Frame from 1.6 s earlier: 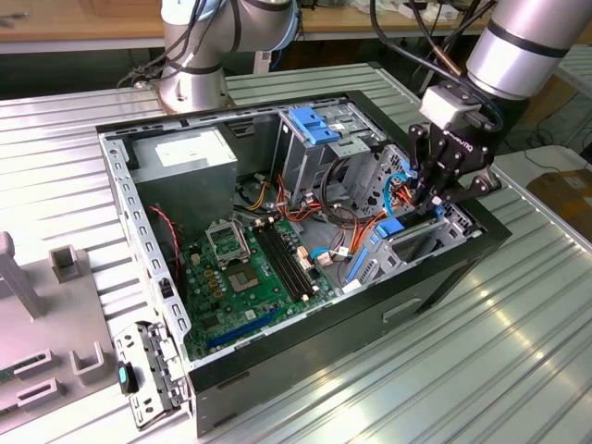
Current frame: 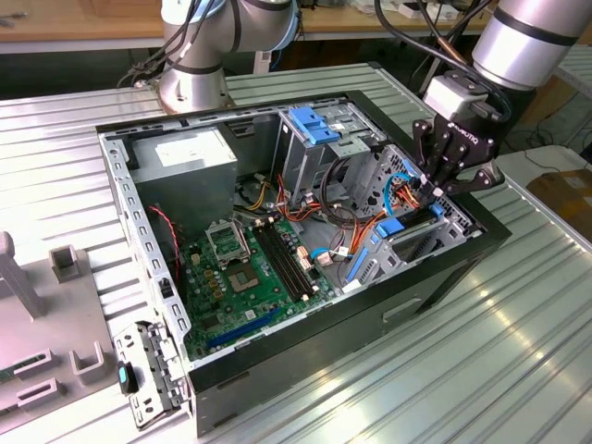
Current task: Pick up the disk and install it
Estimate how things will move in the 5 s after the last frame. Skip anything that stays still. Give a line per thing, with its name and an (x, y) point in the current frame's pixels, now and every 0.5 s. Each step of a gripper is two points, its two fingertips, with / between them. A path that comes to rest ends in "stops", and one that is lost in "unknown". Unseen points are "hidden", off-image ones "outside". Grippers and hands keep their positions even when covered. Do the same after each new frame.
gripper: (426, 199)/(426, 200) (426, 199)/(427, 199) (426, 199)/(427, 199) (430, 191)/(430, 191) (425, 174)/(425, 174) (423, 172)/(425, 173) (414, 167)/(431, 181) (412, 170)/(428, 182) (417, 177)/(420, 180) (417, 178)/(421, 180) (422, 185)/(425, 188)

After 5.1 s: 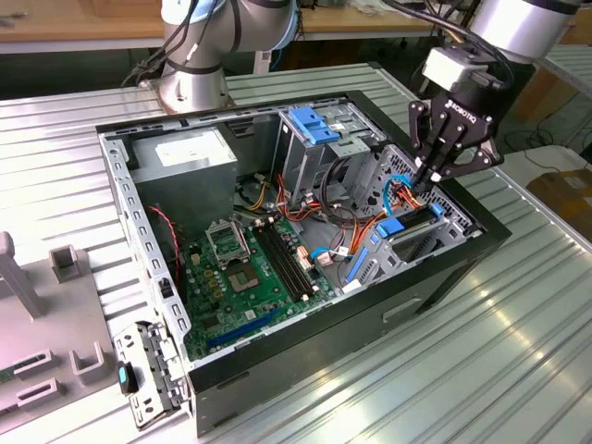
gripper: (423, 187)/(426, 190) (421, 193)/(424, 196) (419, 195)/(422, 198) (417, 195)/(420, 199) (418, 195)/(421, 199) (418, 198)/(422, 202) (420, 200)/(423, 204) (420, 201)/(424, 205) (420, 203)/(423, 207) stops

